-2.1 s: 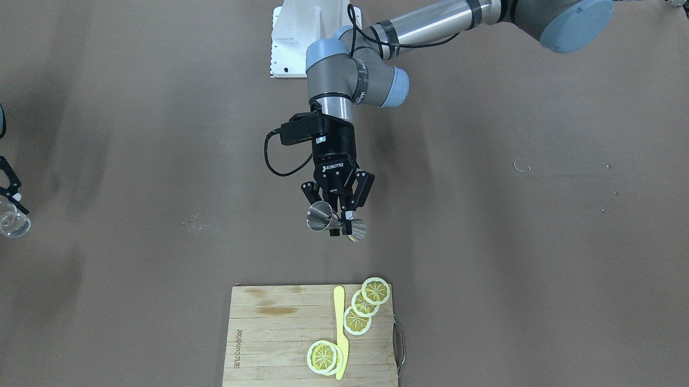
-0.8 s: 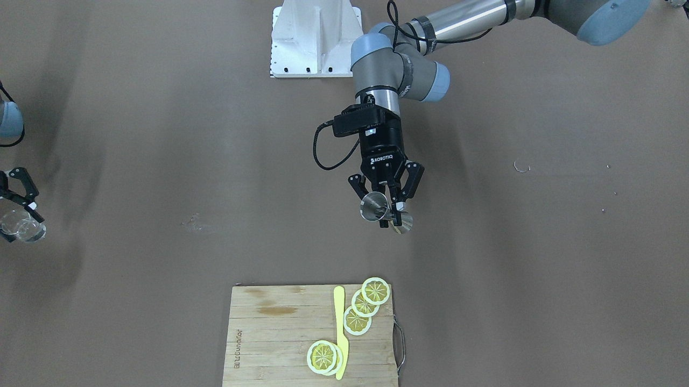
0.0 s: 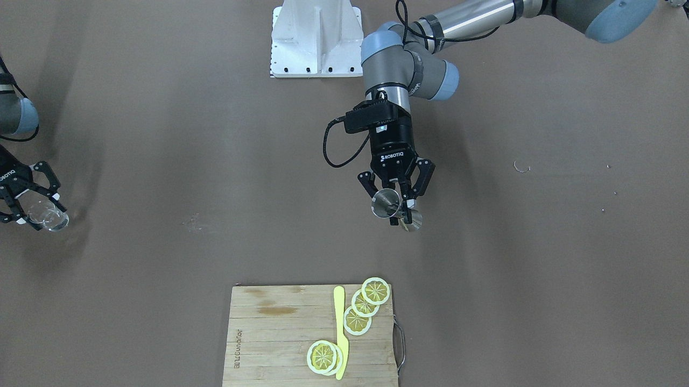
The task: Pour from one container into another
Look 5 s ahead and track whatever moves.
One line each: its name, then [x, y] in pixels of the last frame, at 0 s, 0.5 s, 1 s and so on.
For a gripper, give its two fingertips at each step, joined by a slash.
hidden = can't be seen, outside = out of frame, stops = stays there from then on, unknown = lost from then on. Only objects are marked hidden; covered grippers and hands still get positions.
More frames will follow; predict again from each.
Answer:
steel double-cone jigger: [396, 210] [405, 208] [414, 207] [439, 200] [478, 191] [510, 185] [535, 181] [560, 176] [567, 178] [569, 182] [569, 185]
small clear glass cup: [46, 214] [49, 211] [52, 208] [53, 207] [54, 205] [54, 203] [56, 202] [57, 200] [59, 201] stops
robot's left gripper: [408, 225]/[397, 227] [410, 225]/[399, 227] [423, 225]/[411, 227] [446, 219]/[434, 220] [480, 210]/[468, 211] [519, 201]/[508, 202] [548, 192]/[537, 193] [567, 187]/[557, 188] [571, 191]/[562, 192] stops
robot's right gripper: [63, 213]/[41, 228] [65, 206]/[43, 222] [66, 204]/[45, 219] [66, 203]/[45, 219] [67, 201]/[46, 217] [68, 200]/[47, 215] [69, 199]/[48, 214] [70, 196]/[49, 212] [70, 195]/[49, 212] [73, 193]/[48, 213] [78, 182]/[42, 211]

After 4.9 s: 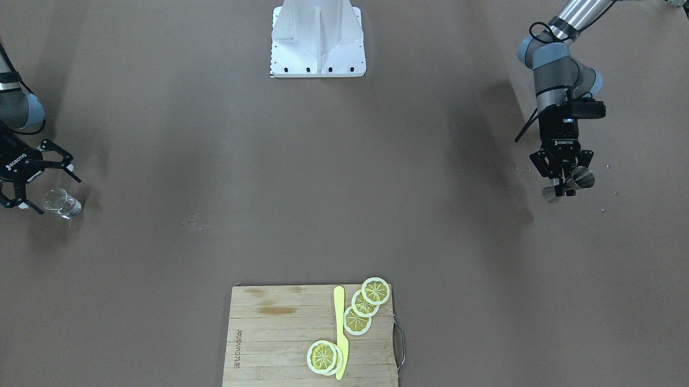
steel double-cone jigger: [570, 185] [569, 187] [569, 188] [569, 189] [568, 190] [566, 191] [565, 191] [563, 195] stops
robot's left gripper: [570, 196]/[561, 197] [569, 197]/[561, 198] [571, 198]/[562, 199] [570, 200]/[562, 200] [569, 201]/[561, 201] [566, 203]/[558, 203] [566, 203]/[557, 203] [568, 203]/[557, 204] [569, 203]/[555, 204] [572, 202]/[551, 203] [578, 197]/[542, 199]
robot's right gripper: [78, 183]/[43, 212] [59, 183]/[22, 213] [23, 195]/outside outside outside outside outside outside outside outside outside

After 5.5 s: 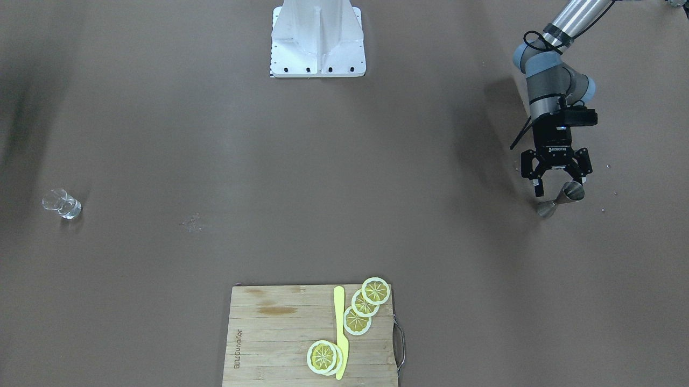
robot's left gripper: [578, 195]/[541, 197] [581, 191]/[544, 192] [587, 185]/[550, 186] [596, 172]/[557, 173] [592, 162]/[550, 161] [583, 159]/[539, 157] [547, 168]/[503, 162] [522, 187]/[479, 180] [548, 215]/[498, 208] [631, 222]/[575, 209] outside/[661, 189]

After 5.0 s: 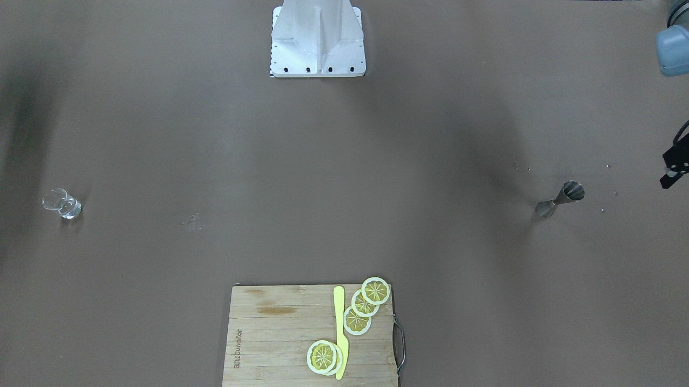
robot's left gripper: outside/[665, 185] outside outside outside outside stops

